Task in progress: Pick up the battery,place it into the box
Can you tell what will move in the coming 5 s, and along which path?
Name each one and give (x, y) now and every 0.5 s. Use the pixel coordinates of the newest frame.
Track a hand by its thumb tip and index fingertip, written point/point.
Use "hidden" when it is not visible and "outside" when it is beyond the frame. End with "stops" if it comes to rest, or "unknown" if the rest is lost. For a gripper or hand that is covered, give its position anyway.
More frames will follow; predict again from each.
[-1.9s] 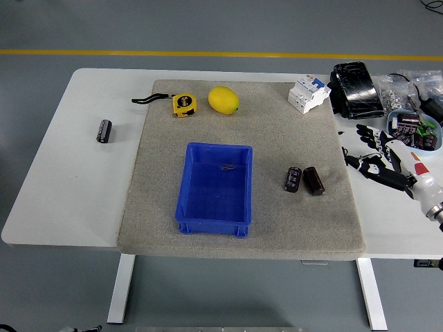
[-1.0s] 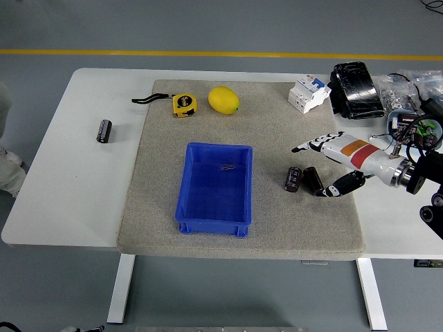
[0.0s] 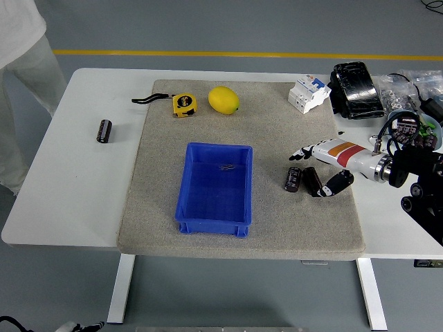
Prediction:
dark brown cylindrical battery: (312, 181) (313, 181) (314, 180) (317, 168) (267, 133) (201, 169) (209, 205) (206, 206) (210, 205) (204, 207) (211, 204)
right robot hand: (312, 195)/(289, 159) (316, 196)/(298, 165) (314, 194)/(307, 167) (318, 183)/(309, 155) (268, 150)/(258, 120) (205, 186)/(186, 158) (233, 185)/(194, 130) (265, 165)/(241, 111) (279, 179)/(267, 137) (285, 191)/(276, 153) (289, 192)/(284, 160)

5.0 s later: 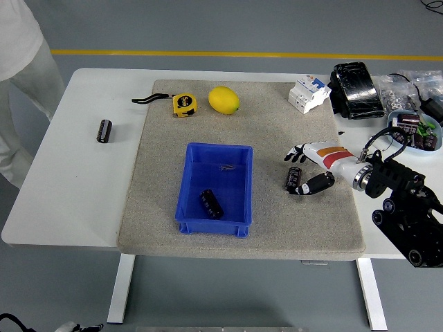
dark battery with white lettering: (293, 179) (296, 182) (298, 180) (296, 181) (302, 161) (239, 111) (223, 145) (204, 172) (200, 173) stops
right robot hand: (289, 192)/(284, 160) (287, 195)/(288, 172) (289, 194)/(290, 172) (287, 194)/(288, 173) (292, 174)/(293, 154) (230, 131)/(227, 102) (218, 158)/(204, 127) (239, 125)/(228, 55) (326, 71)/(342, 3) (390, 90)/(424, 15) (393, 137)/(430, 81)
left robot hand: (103, 326)/(80, 331) (103, 325)/(80, 331) (102, 327)/(78, 331) (98, 328)/(75, 331) (96, 327)/(73, 331) (91, 329)/(69, 331) (92, 327)/(69, 331) (91, 330)/(69, 331) outside outside outside

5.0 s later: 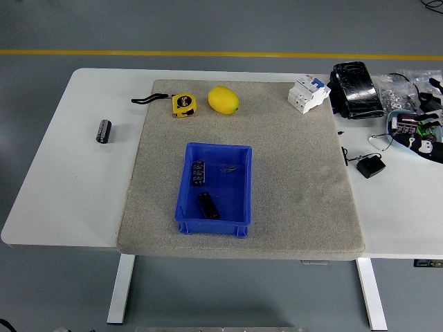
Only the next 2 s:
right robot hand: (393, 137)/(430, 81) (408, 137)/(417, 121) outside outside outside

